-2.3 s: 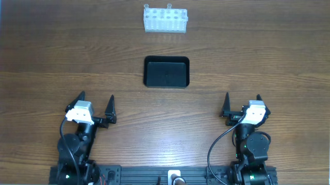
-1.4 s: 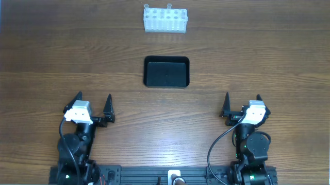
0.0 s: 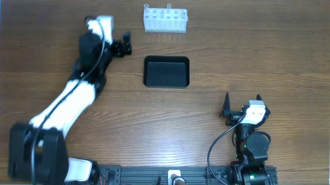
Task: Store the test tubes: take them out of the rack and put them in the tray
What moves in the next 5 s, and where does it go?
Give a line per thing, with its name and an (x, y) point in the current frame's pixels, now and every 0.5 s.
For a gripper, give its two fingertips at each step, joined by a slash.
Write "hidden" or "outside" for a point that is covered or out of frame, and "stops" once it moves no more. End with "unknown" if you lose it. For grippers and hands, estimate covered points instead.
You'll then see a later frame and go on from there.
left gripper: (94, 25)/(127, 32) (120, 7)/(147, 9) (129, 9)/(150, 10) (138, 10)/(152, 11) (143, 11)/(151, 12) (144, 11)/(150, 12) (146, 8)/(151, 9) (147, 4)/(153, 5) (151, 17)/(157, 18) (153, 37)/(158, 38) (151, 53)/(157, 54)

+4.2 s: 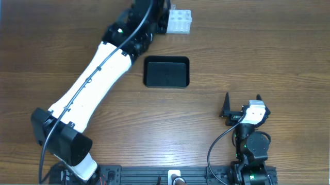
left gripper: (154, 27)/(159, 28) (152, 43)/(158, 44) (150, 60)/(157, 61) (150, 70)/(156, 71) (147, 62)/(160, 64) (143, 37)/(166, 41) (151, 26)/(175, 29) (150, 19)/(172, 21) (153, 18)/(170, 19) (158, 18)/(168, 19) (160, 15)/(167, 16)

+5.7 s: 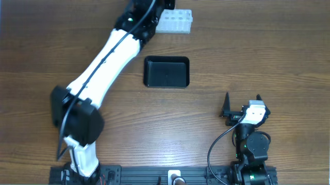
clear test tube: hidden (158, 58) (157, 62) (157, 68) (156, 74) (163, 74) stops
left gripper: (158, 4)/(164, 5) (156, 35)/(162, 36) (156, 58)/(162, 59) (155, 63)/(162, 64) (155, 67)/(161, 68) (154, 66)/(165, 68) (105, 37)/(134, 40) (77, 51)/(108, 54) (79, 79)/(108, 84) (83, 89)/(113, 94) (83, 91)/(112, 95)

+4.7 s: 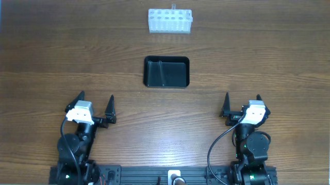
right gripper: (227, 92)/(258, 94) (227, 92)/(258, 94) (227, 92)/(258, 94) (227, 90)/(259, 92) (211, 61)/(243, 62) (187, 39)/(218, 39) (161, 19)/(192, 19) (155, 9)/(186, 10) (161, 10)/(183, 11) (167, 11)/(178, 12) (170, 11)/(177, 12)

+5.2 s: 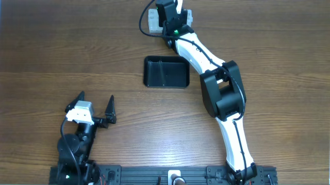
clear test tube: hidden hidden hidden hidden (168, 54) (163, 64) (157, 75) (170, 77) (175, 79) stops
right gripper: (171, 11)/(177, 12) (171, 11)/(177, 12) (171, 7)/(177, 8) (171, 2)/(176, 3) (167, 40)/(173, 40) (162, 58)/(168, 59) (158, 68)/(164, 70) (163, 70)/(172, 72) (160, 66)/(174, 69) (177, 17)/(205, 16) (180, 18)/(200, 19)

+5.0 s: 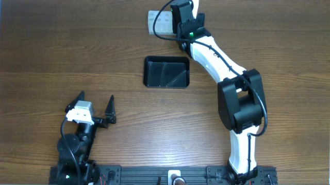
clear test tube: (163, 74) (161, 74) (162, 74) (162, 74) (162, 74) (162, 74) (162, 74) (162, 74) (157, 74) (153, 74) (153, 74)
clear test tube: hidden hidden hidden hidden hidden hidden (167, 68) (167, 74) (173, 75) (175, 76) (175, 76)
right gripper: (180, 18)/(200, 19) (186, 21)/(195, 21) (187, 21)/(194, 21) (188, 21)/(194, 21) (192, 8)/(198, 8) (180, 35)/(187, 35) (164, 61)/(171, 62) (164, 66)/(170, 67) (164, 58)/(179, 59) (197, 50)/(223, 51) (243, 57)/(276, 58)

